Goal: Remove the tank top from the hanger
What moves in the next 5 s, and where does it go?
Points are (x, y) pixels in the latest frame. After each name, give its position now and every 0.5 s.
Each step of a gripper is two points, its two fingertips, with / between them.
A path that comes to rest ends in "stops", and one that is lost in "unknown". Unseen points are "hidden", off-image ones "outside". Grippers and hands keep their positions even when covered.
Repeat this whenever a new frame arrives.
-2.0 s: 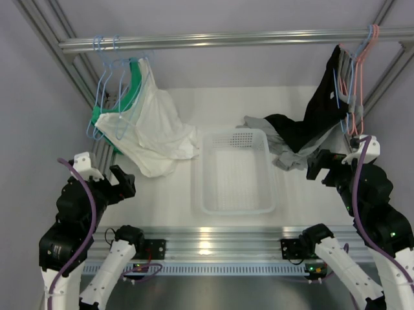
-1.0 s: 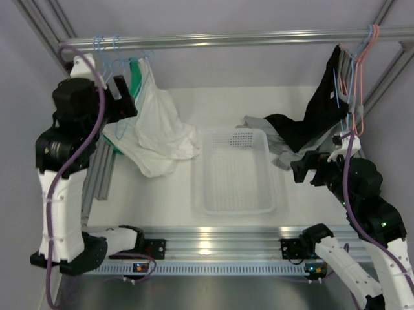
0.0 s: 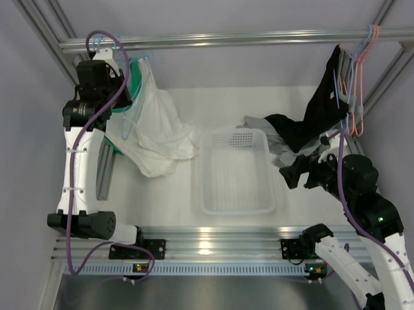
white tank top: (164, 124) (165, 124) (167, 123) (168, 124) (169, 133) (175, 158) (180, 183) stops
light blue wire hanger: (131, 88) (134, 87) (137, 86) (139, 89) (139, 107) (150, 138) (161, 165) stops
robot's left gripper: (123, 96)/(129, 95) (129, 93)/(129, 93) (131, 89)/(131, 89) (129, 85)/(129, 85) (130, 118)/(130, 118) (140, 155)/(140, 155) (151, 179)/(151, 179) stops
robot's right gripper: (281, 168)/(304, 162) (278, 170)/(301, 163) (277, 169)/(299, 163) (276, 170)/(298, 163) (261, 159)/(278, 150) (220, 153)/(230, 138) (182, 143)/(190, 133) (185, 138)/(194, 128) (186, 134)/(193, 126) (187, 130)/(188, 128) (189, 127)/(190, 126)

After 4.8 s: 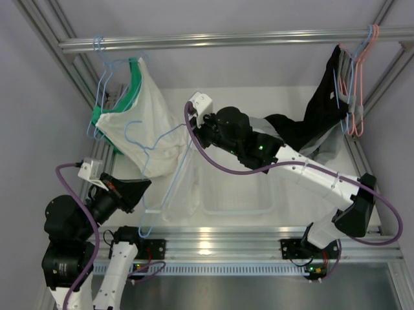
white tank top: (180, 184) (180, 183) (182, 178) (183, 171) (182, 165) (175, 173) (168, 192) (169, 199) (173, 210) stops
light blue wire hanger: (160, 165) (160, 164) (162, 164) (165, 163) (152, 158) (129, 144) (116, 117) (120, 92) (113, 95) (120, 116) (132, 111)
robot's left gripper: (149, 179)/(149, 179) (149, 179)/(149, 179) (149, 179)/(149, 179) (152, 181)/(152, 181) (146, 180)/(146, 180) (113, 179)/(113, 179) (115, 146)/(115, 146) (124, 125)/(124, 125) (109, 123)/(109, 123) (117, 147)/(117, 147) (127, 123)/(127, 123)
robot's right gripper: (189, 128)/(189, 128) (190, 127)/(190, 127) (197, 120)/(197, 119) (202, 98)/(202, 98) (207, 93)/(207, 93) (186, 98)/(186, 98) (170, 138)/(170, 138) (168, 161)/(169, 161) (171, 183)/(180, 171) (169, 186)/(183, 168) (179, 188)/(193, 169)

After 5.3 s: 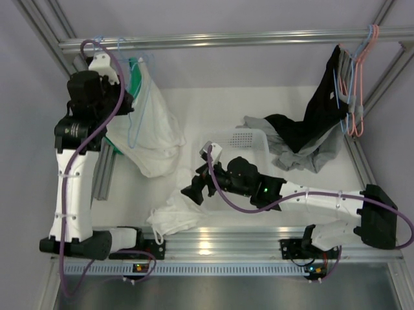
white tank top: (175, 210) (175, 210) (175, 210) (175, 210) (175, 210) (172, 208) (165, 190) (202, 146) (230, 156) (236, 177) (236, 178)
light blue wire hanger: (135, 92) (139, 84) stops
robot's left gripper: (131, 98)/(131, 98) (136, 90)/(136, 90) (117, 110)/(144, 106) (48, 176)/(75, 163) (81, 175)/(108, 166) (83, 175)/(111, 167) (89, 184)/(117, 178) (127, 183)/(150, 182) (130, 181)/(152, 176) (130, 178)/(152, 172) (109, 173)/(133, 163)
robot's right gripper: (181, 190)/(195, 171) (180, 195)/(194, 176) (170, 199)/(182, 178) (161, 213)/(173, 191) (169, 221)/(179, 201) (173, 217)/(174, 216) (162, 187)/(162, 186) (206, 129)/(206, 128) (241, 151)/(241, 151) (233, 153)/(256, 142) (306, 146)/(337, 146)

